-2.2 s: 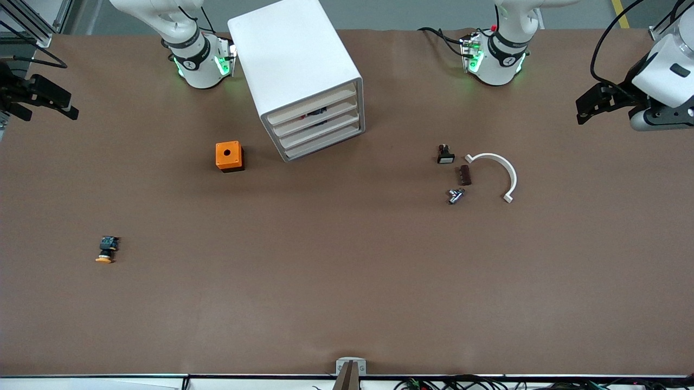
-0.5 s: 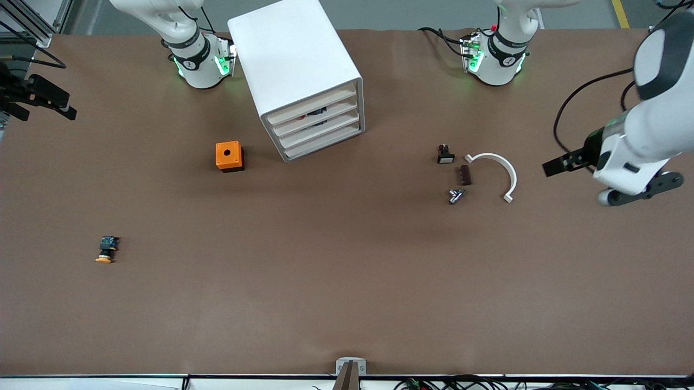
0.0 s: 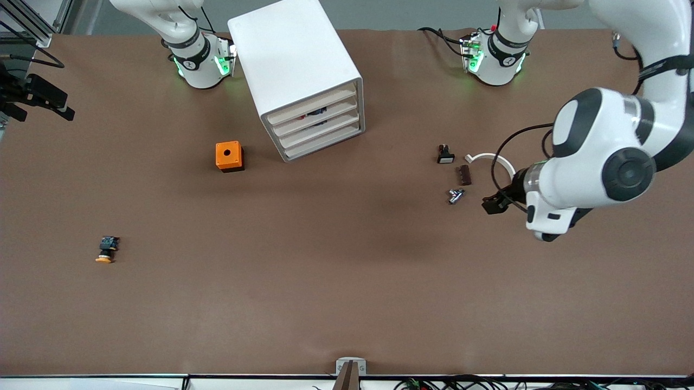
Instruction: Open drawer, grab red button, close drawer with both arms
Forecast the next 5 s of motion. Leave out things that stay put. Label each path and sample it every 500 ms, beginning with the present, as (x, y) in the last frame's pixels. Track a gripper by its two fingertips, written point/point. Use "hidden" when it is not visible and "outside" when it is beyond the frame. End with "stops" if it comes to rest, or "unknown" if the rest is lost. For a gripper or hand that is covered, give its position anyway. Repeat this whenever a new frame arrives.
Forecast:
white drawer: (300, 78) (300, 78) (300, 78) (300, 78) (300, 78) (300, 78) (300, 78) (308, 95) (319, 118) (326, 134) (326, 137)
red push button with black body: (314, 112) (314, 112) (314, 112) (314, 112) (314, 112) (314, 112) (314, 112) (323, 125) (333, 143) (340, 157) (340, 162)
robot's left gripper: (485, 201)/(513, 179) (430, 195)/(447, 167) (400, 186)/(407, 156) (368, 165)/(367, 142) (336, 133)/(333, 118) (330, 123)/(327, 111) (328, 120)/(325, 111) (327, 118)/(326, 115) (346, 150)/(345, 147) (361, 173)/(361, 167) (388, 203)/(387, 178)
robot's right gripper: (27, 117)/(72, 116) (27, 117)/(71, 116) (27, 117)/(71, 116) (29, 117)/(74, 116) (29, 117)/(74, 116) (29, 117)/(74, 116) (29, 117)/(74, 116) (27, 117)/(72, 116) (43, 136)/(85, 136) (55, 168)/(92, 171) (118, 166)/(149, 184)

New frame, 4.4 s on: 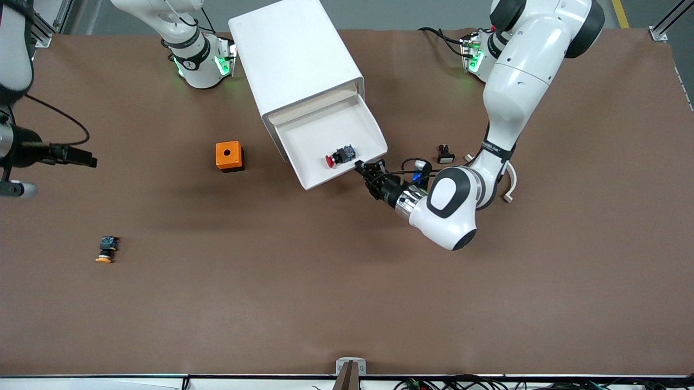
red push button with black body: (340, 156) (340, 161) (340, 166) (340, 166) (340, 166) (340, 166) (341, 166) (342, 167) (331, 175) (259, 215) (191, 236)
robot's left gripper: (356, 167)/(356, 162) (379, 192)/(379, 173) (418, 226)/(417, 198) (451, 234)/(451, 204) (471, 234)/(475, 203) (461, 239)/(477, 212) (449, 237)/(472, 214) (446, 233)/(475, 216) (448, 230)/(479, 215) (451, 231)/(483, 218) (428, 225)/(461, 215)
robot's right gripper: (56, 160)/(94, 162) (84, 167)/(118, 181) (203, 166)/(227, 190) (293, 155)/(310, 181) (313, 146)/(329, 172) (329, 150)/(345, 175) (334, 153)/(348, 176) (339, 159)/(347, 171) (340, 162)/(347, 173) (268, 207)/(279, 215) (181, 231)/(194, 235)

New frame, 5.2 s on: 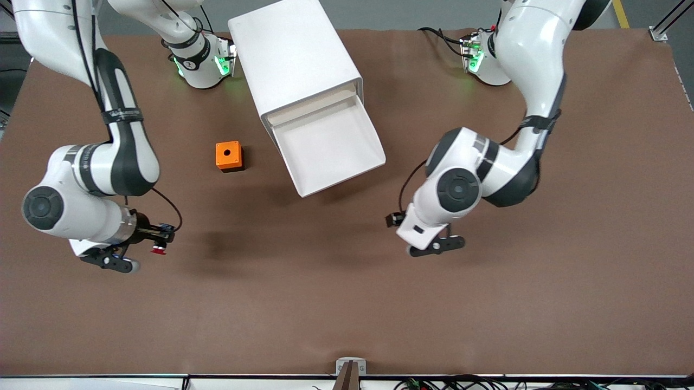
white drawer: (326, 140) (317, 117) (307, 94) (301, 81) stops
red push button with black body: (162, 239) (151, 242) (140, 245) stops
robot's left gripper: (394, 222)/(426, 216) (340, 198)/(371, 193) (317, 168)/(346, 161) (301, 140)/(329, 133) (305, 148)/(332, 137) (352, 208)/(378, 191) (418, 237)/(447, 222) (481, 245)/(513, 228) (533, 217)/(573, 204) (571, 168)/(619, 160) (613, 123)/(664, 117)
robot's right gripper: (157, 233)/(169, 237) (122, 237)/(134, 239) (126, 238)/(137, 240) (131, 242)/(143, 245) (131, 244)/(145, 247) (123, 244)/(149, 249) (117, 239)/(144, 243) (68, 209)/(103, 211) (41, 203)/(80, 205) (35, 192)/(77, 195) (24, 163)/(69, 166)

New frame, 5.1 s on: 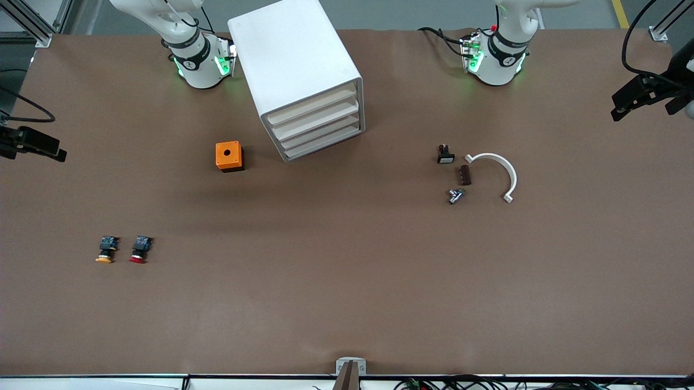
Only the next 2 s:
robot's left gripper: (614, 118)/(665, 112) (609, 118)/(659, 113) (610, 119)/(660, 116) (606, 119)/(656, 117) (591, 119)/(638, 118)
robot's right gripper: (18, 155)/(64, 158) (6, 125)/(53, 126) (8, 119)/(53, 118) stops

